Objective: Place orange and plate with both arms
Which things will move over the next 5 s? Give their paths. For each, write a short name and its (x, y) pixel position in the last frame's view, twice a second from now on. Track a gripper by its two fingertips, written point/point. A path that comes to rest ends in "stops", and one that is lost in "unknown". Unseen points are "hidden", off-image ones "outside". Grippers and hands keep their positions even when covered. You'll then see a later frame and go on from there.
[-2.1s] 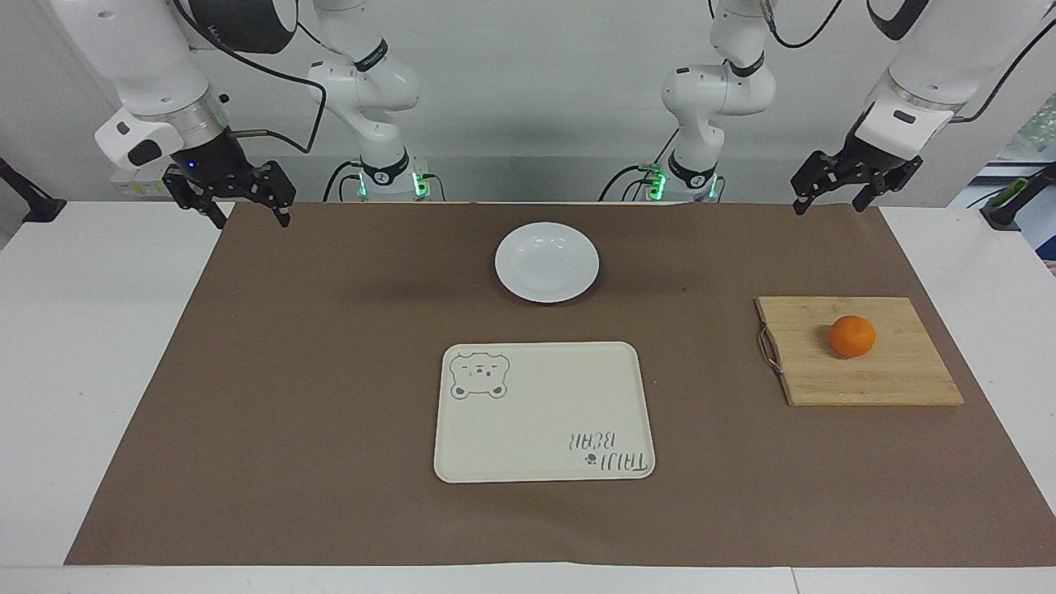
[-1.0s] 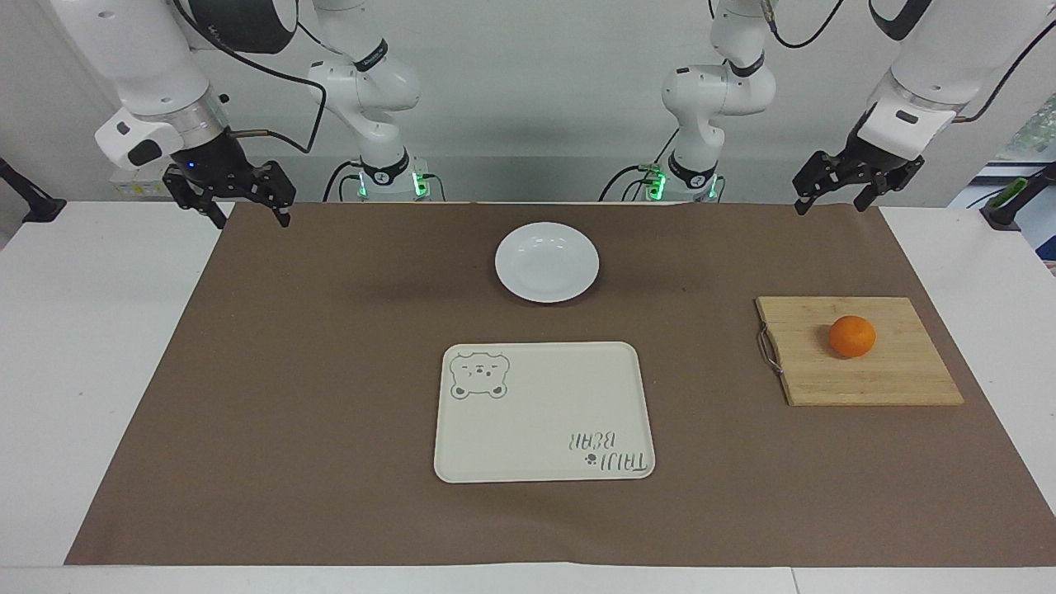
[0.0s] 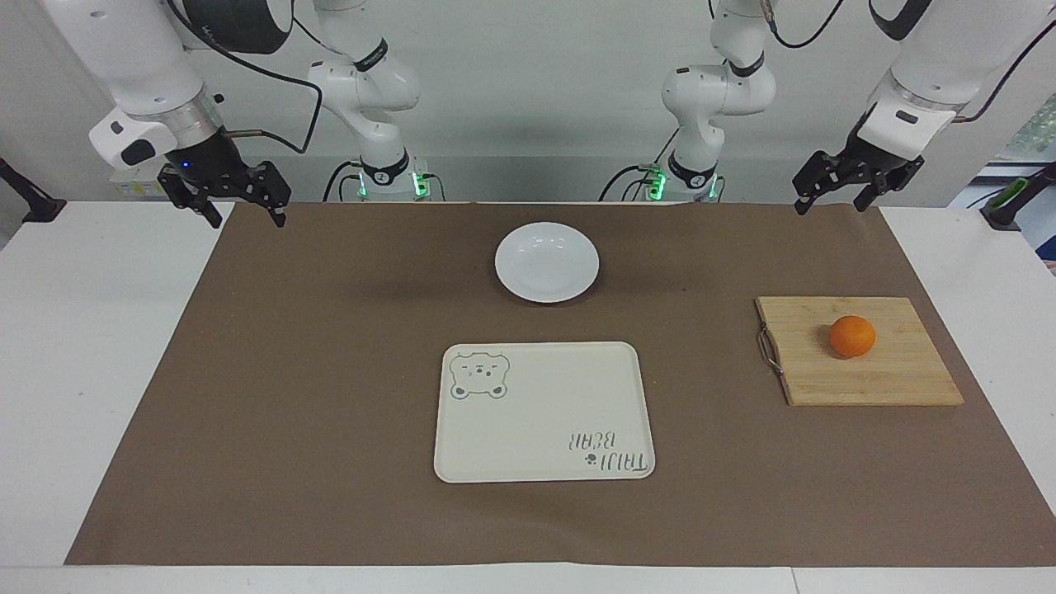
orange: (851, 337) (851, 337) (851, 337) (851, 337) (851, 337) (851, 337) (851, 337) (852, 337) (853, 336) (852, 330) (845, 295)
robot's left gripper: (803, 210)/(858, 206) (803, 210)/(858, 206) (798, 208)/(852, 205) (805, 235)/(857, 230) (853, 277)/(901, 270) (849, 298)/(896, 291) (842, 329)/(885, 321) (844, 344)/(885, 335) (840, 343)/(881, 334) (839, 340)/(872, 333) (830, 302)/(868, 299)

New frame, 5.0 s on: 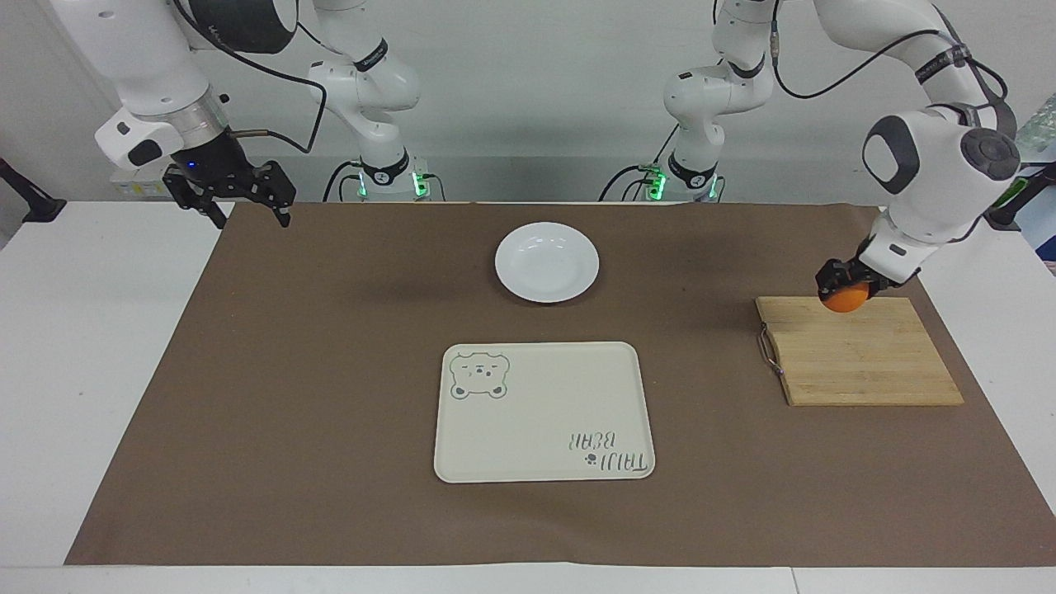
orange: (845, 294) (741, 255) (639, 235) (572, 235) (553, 257) (557, 266) (559, 253) (562, 254) (569, 260) stops
robot's left gripper: (828, 300)/(867, 297) (720, 252)/(761, 262) (617, 231)/(655, 244) (550, 229)/(585, 241) (536, 254)/(569, 267) (538, 267)/(571, 279) (543, 260)/(579, 271) (543, 253)/(584, 264) (619, 257)/(666, 261) (691, 262)/(743, 260) (747, 263)/(801, 262)
robot's right gripper: (224, 223)/(284, 222) (224, 223)/(284, 222) (224, 223)/(284, 222) (225, 223)/(284, 222) (236, 218)/(294, 216) (256, 227)/(311, 224) (294, 234)/(343, 227) (348, 243)/(388, 228) (407, 259)/(440, 240) (458, 267)/(488, 251) (480, 267)/(510, 253)

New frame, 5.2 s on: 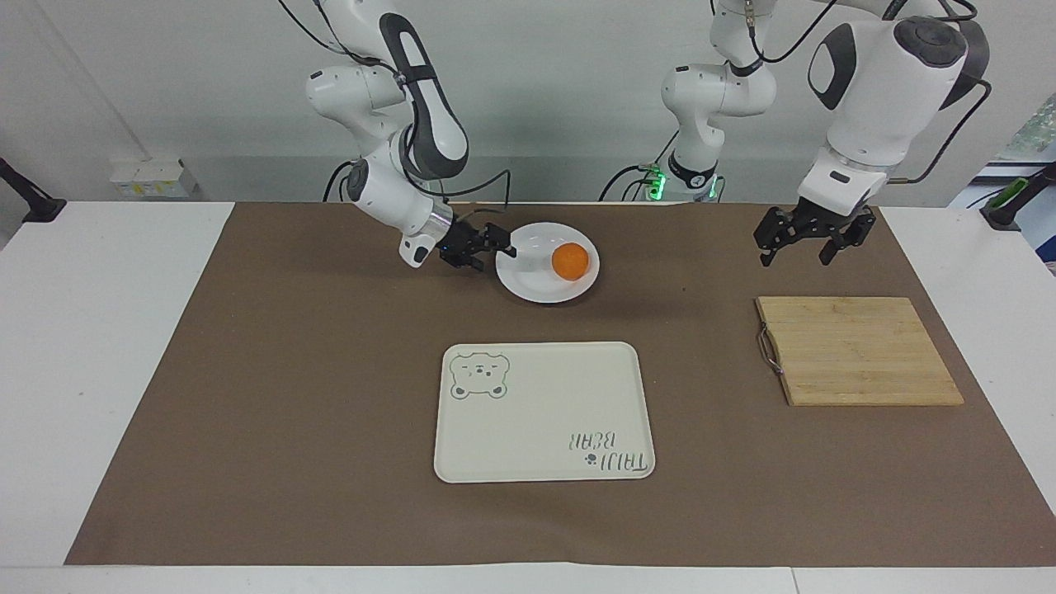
orange: (569, 261) (569, 261) (573, 261) (578, 263) (578, 268) (575, 280) (569, 338) (568, 387) (567, 411) stops
white plate: (546, 262) (546, 262) (550, 262) (555, 262) (553, 267) (548, 280) (541, 336) (540, 384) (539, 409) stops
robot's left gripper: (768, 262)/(822, 260) (792, 257)/(846, 253) (809, 253)/(864, 250) (792, 234)/(851, 235) (786, 233)/(845, 235) (789, 227)/(847, 228) (795, 220)/(855, 221) stops
robot's right gripper: (484, 267)/(513, 255) (492, 265)/(517, 255) (510, 264)/(527, 259) (522, 262)/(525, 261) (518, 265)/(521, 264) (514, 279)/(516, 277) (497, 328)/(500, 327) (501, 378)/(504, 378) (491, 402)/(502, 401) (440, 394)/(478, 386) (350, 360)/(399, 351)

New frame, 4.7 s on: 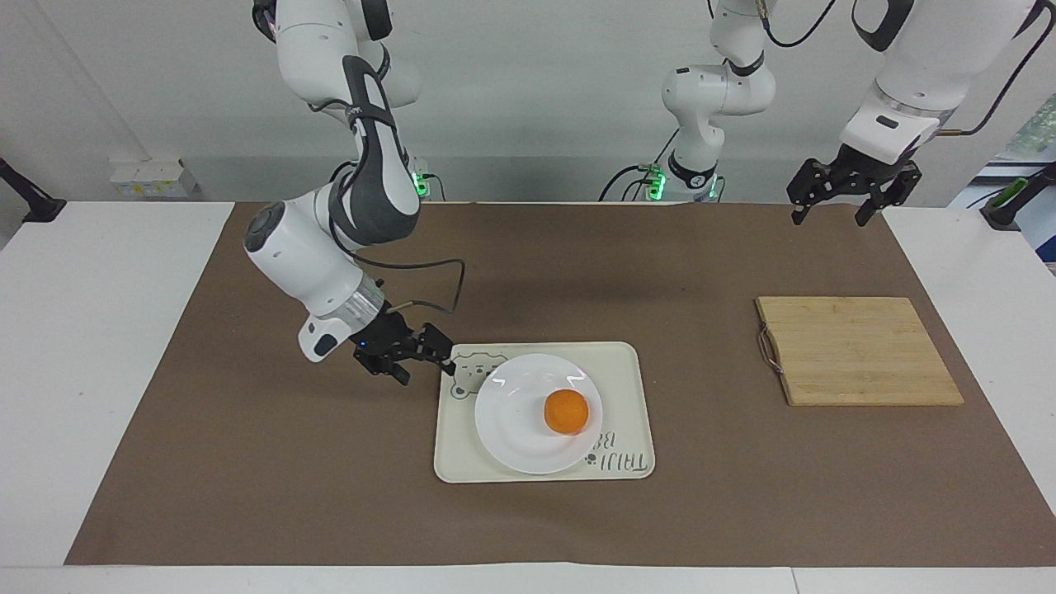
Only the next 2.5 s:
robot's right gripper: (410, 381)/(452, 372) (306, 338)/(362, 330) (226, 279)/(287, 279) (220, 240)/(281, 242) (230, 228)/(291, 230) (235, 224)/(295, 225)

